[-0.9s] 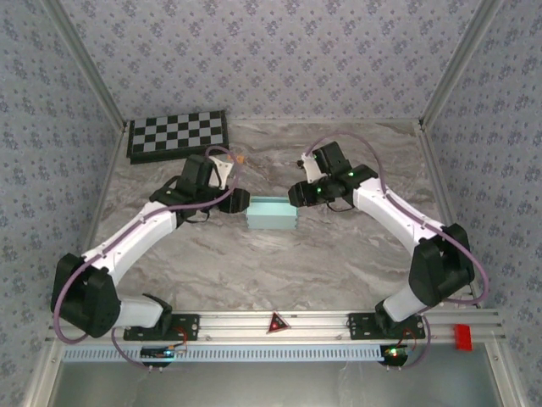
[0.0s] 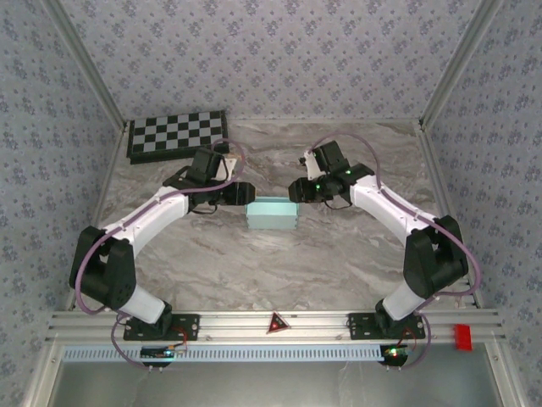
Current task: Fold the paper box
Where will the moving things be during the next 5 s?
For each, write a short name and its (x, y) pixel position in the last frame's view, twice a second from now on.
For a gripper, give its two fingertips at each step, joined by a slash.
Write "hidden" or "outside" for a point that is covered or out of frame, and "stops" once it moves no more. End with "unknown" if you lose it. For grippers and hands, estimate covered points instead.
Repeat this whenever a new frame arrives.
robot's left gripper: (237, 195)/(253, 195) (237, 206)/(252, 205) (235, 206)/(250, 206) (237, 204)/(251, 202) (239, 205)/(250, 204) (240, 209)/(250, 207) (239, 209)/(248, 208) (230, 195)/(245, 195) (243, 183)/(263, 196) (259, 192)/(273, 211) (262, 198)/(270, 211)
robot's right gripper: (292, 195)/(302, 195) (292, 203)/(302, 203) (292, 205)/(302, 205) (292, 205)/(302, 205) (292, 207)/(301, 207) (291, 208)/(300, 207) (290, 201)/(299, 200) (302, 199)/(316, 197) (328, 206)/(343, 206) (332, 209)/(347, 210) (333, 209)/(349, 210)

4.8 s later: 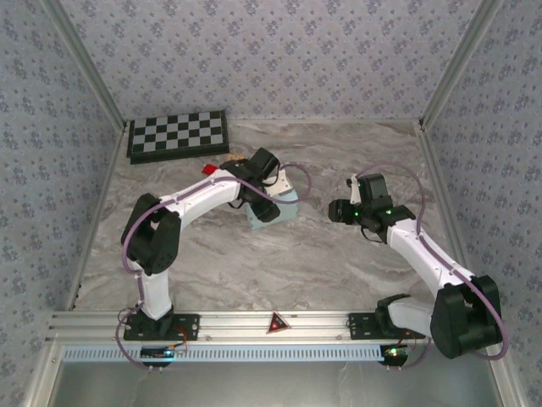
light blue paper box: (273, 209) (272, 204) (271, 199) (270, 194) (270, 195) stops
robot's left gripper: (261, 197)/(271, 213) (264, 196)/(270, 207) (266, 190)/(271, 203) (268, 188)/(272, 201) (266, 186)/(274, 206) (265, 191)/(277, 216) (230, 177)/(256, 193) (176, 187)/(207, 189) (149, 202)/(179, 199) (158, 199)/(187, 199) (159, 193)/(188, 193)
robot's right gripper: (333, 210)/(348, 210) (334, 209)/(349, 210) (335, 210)/(350, 211) (335, 213)/(351, 214) (336, 213)/(351, 215) (337, 214)/(352, 215) (346, 213)/(362, 217) (366, 207)/(382, 211) (367, 202)/(384, 204) (362, 194)/(379, 195) (366, 191)/(382, 192)

